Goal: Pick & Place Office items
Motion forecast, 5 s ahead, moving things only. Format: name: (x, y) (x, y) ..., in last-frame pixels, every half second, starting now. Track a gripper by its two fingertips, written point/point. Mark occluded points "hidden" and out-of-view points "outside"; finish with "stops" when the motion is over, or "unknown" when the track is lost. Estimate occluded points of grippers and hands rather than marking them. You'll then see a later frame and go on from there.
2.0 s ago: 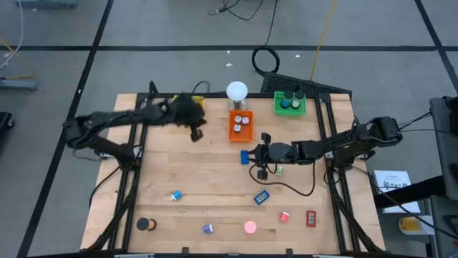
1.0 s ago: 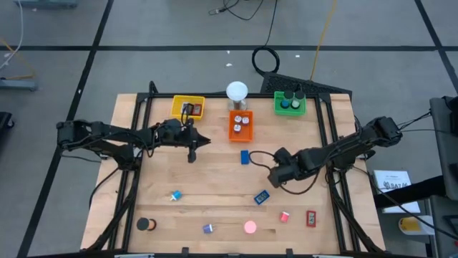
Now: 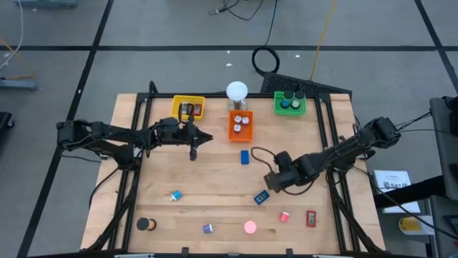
pink stamp: (284, 216) hidden hidden hidden (281, 214) (279, 214) hidden hidden hidden hidden (215, 166)
robot's left gripper: (213, 136)/(213, 138) (213, 136)/(214, 138) (213, 137)/(214, 139) (213, 141)/(214, 143) (213, 142)/(214, 144) (213, 142)/(214, 144) (213, 143)/(213, 145) (213, 144)/(213, 145) (213, 144)/(213, 145) (213, 144)/(213, 146) (204, 155)/(204, 157)
robot's right gripper: (272, 178)/(284, 173) (279, 209)/(292, 206) (278, 221)/(290, 218) (283, 225)/(289, 223) (283, 223)/(287, 222) (275, 222)/(284, 218) (275, 217)/(280, 215) (275, 221)/(282, 217) (277, 221)/(282, 218) (254, 203)/(257, 198) (214, 174)/(215, 168)

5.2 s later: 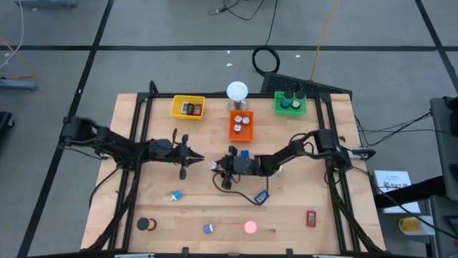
robot's left gripper: (204, 158)/(204, 160) (213, 165)/(213, 167) (214, 165)/(214, 167) (214, 165)/(214, 167) (203, 156)/(204, 158) stops
robot's right gripper: (212, 169)/(213, 164) (214, 170)/(215, 164) (214, 169)/(216, 162) (215, 170)/(218, 161) (212, 164)/(215, 154) (220, 155)/(221, 154) (218, 167)/(222, 158) (218, 170)/(222, 159) (216, 169)/(219, 161) (217, 169)/(219, 163) (228, 144)/(232, 140)

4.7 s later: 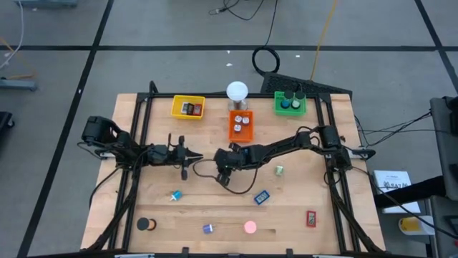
robot's right gripper: (216, 167)/(219, 162) (235, 133)/(239, 129) (240, 130)/(245, 127) (242, 128)/(247, 125) (241, 128)/(247, 125) (242, 123)/(248, 119) (258, 132)/(258, 131) (253, 133)/(253, 133) (248, 122)/(248, 122) (246, 123)/(247, 123) (242, 140)/(242, 140)

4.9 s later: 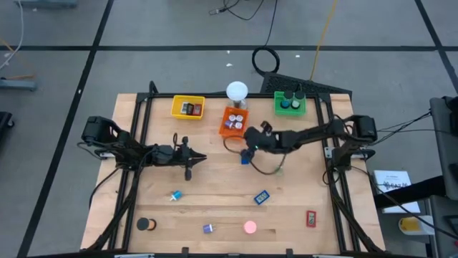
robot's left gripper: (207, 156)/(207, 158) (206, 164)/(206, 166) (205, 172)/(205, 174) (205, 172)/(205, 174) (205, 172)/(205, 174) (205, 172)/(205, 174) (205, 172)/(205, 174) (205, 172)/(205, 174) (205, 172)/(205, 174) (205, 171)/(205, 172) (199, 159)/(199, 160)
robot's right gripper: (244, 137)/(245, 136) (245, 152)/(245, 151) (243, 157)/(246, 153) (241, 155)/(243, 152) (240, 156)/(244, 153) (239, 159)/(248, 152) (243, 156)/(252, 151) (245, 155)/(254, 150) (247, 155)/(256, 149) (248, 156)/(255, 151) (246, 156)/(253, 152)

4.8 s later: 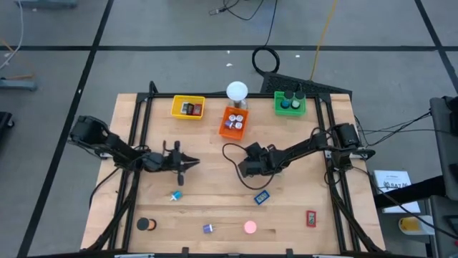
blue rectangular sharpener: hidden hidden hidden (209, 163) (210, 163) (210, 163) (210, 163) (209, 163) (201, 147) (192, 127) (182, 107)
robot's left gripper: (200, 161)/(200, 163) (198, 157)/(199, 159) (198, 157)/(198, 159) (199, 158)/(199, 160) (204, 163)/(204, 165) (211, 165)/(210, 169) (211, 158)/(209, 171) (211, 158)/(210, 168) (201, 136)/(203, 142) (179, 109)/(184, 113) (179, 105)/(185, 107)
robot's right gripper: (247, 157)/(254, 153) (233, 159)/(237, 155) (210, 165)/(213, 159) (210, 169)/(214, 157) (229, 161)/(229, 161) (239, 159)/(239, 159) stops

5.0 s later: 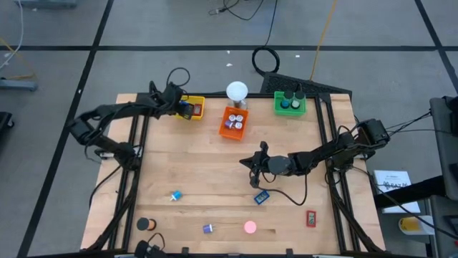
light blue stamp: (176, 196) (176, 196) (176, 196) (176, 196) (176, 196) (176, 196) hidden hidden hidden hidden (208, 189)
robot's left gripper: (179, 105)/(185, 107) (180, 106)/(187, 109) (176, 104)/(184, 108) (192, 138)/(193, 141) (194, 172)/(194, 173) (210, 179)/(210, 180) (204, 206)/(203, 208) (194, 204)/(193, 214) (177, 189)/(179, 201) (175, 191)/(177, 199) (186, 187)/(186, 194)
robot's right gripper: (239, 161)/(239, 161) (239, 161)/(239, 161) (239, 161)/(239, 161) (239, 161)/(239, 161) (239, 162)/(239, 162) (237, 172)/(237, 171) stops

